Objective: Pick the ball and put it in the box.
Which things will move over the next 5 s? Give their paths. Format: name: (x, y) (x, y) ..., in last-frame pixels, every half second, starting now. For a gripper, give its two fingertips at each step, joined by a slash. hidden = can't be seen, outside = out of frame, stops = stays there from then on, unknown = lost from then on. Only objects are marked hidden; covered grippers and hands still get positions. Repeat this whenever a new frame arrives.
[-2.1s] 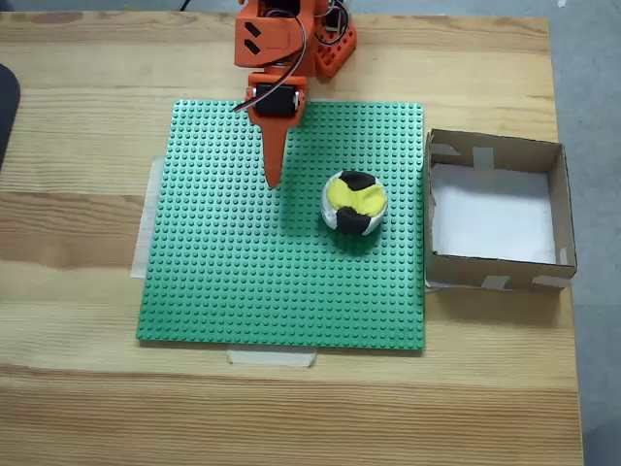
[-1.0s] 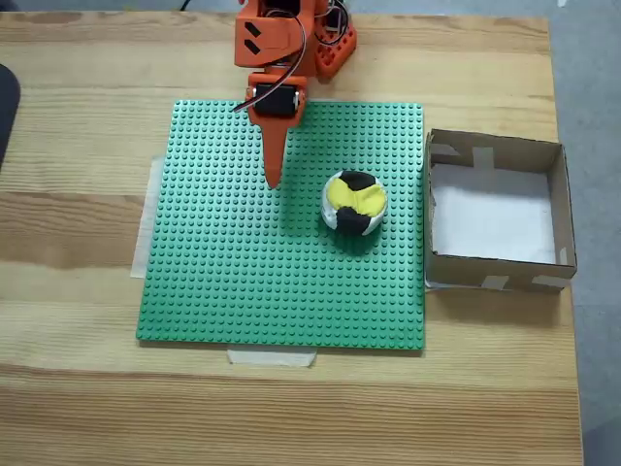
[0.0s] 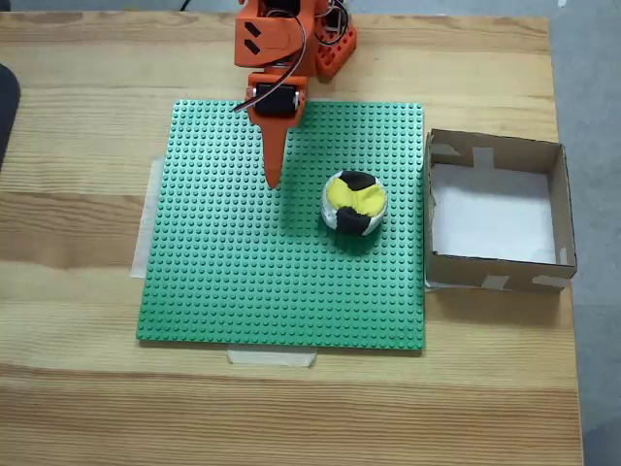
orange gripper: (273, 187)/(274, 184) (273, 187)/(274, 184) (273, 188)/(274, 185) (275, 186)/(276, 183) (285, 179)/(286, 176) (304, 170)/(304, 167) (324, 163)/(324, 160) (346, 167)/(345, 164) (354, 182)/(353, 174) (354, 205)/(351, 176) (354, 222)/(349, 179)

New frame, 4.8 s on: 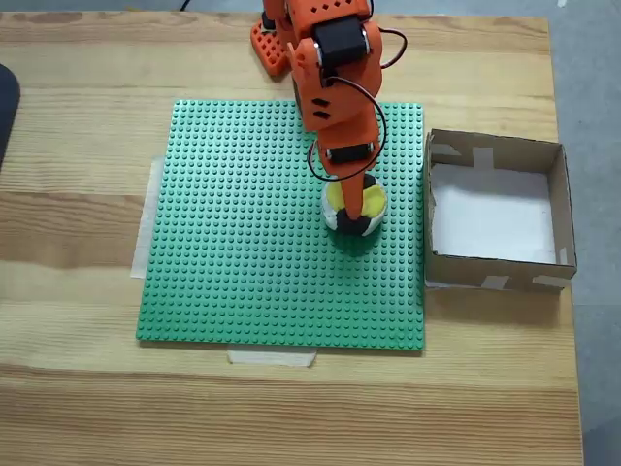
yellow, black and white ball: (354, 205) (354, 207) (353, 209) (350, 206) (347, 203) (344, 200) (381, 186) (418, 172) (454, 162) (486, 169) (503, 178)
orange gripper: (354, 219)/(349, 178) (354, 225)/(348, 181) (353, 231)/(346, 183) (350, 221)/(344, 183) (346, 211)/(343, 182) (343, 201)/(341, 182) (380, 186)/(375, 169) (417, 171)/(410, 157) (454, 161)/(444, 148) (487, 168)/(476, 157) (505, 178)/(493, 166)

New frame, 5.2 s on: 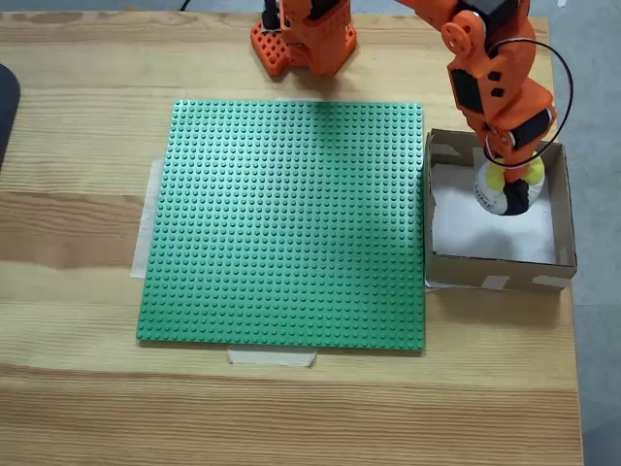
yellow, black and white ball: (508, 182) (503, 190) (499, 197) (496, 210) (493, 217) stops
orange gripper: (510, 182)/(498, 170) (505, 191)/(493, 180) (501, 199)/(489, 186) (508, 208)/(490, 190) (503, 201)/(482, 182) (476, 179)/(460, 164) (401, 156)/(394, 145) (312, 157)/(311, 150) (288, 161)/(289, 155) (268, 165)/(270, 161) (271, 168)/(272, 165)

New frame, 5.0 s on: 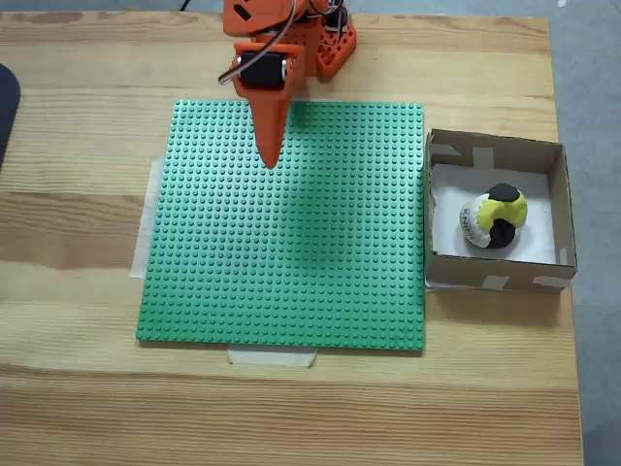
orange gripper: (271, 168)/(272, 164) (272, 176)/(273, 172) (268, 182)/(269, 178) (264, 188)/(265, 185) stops

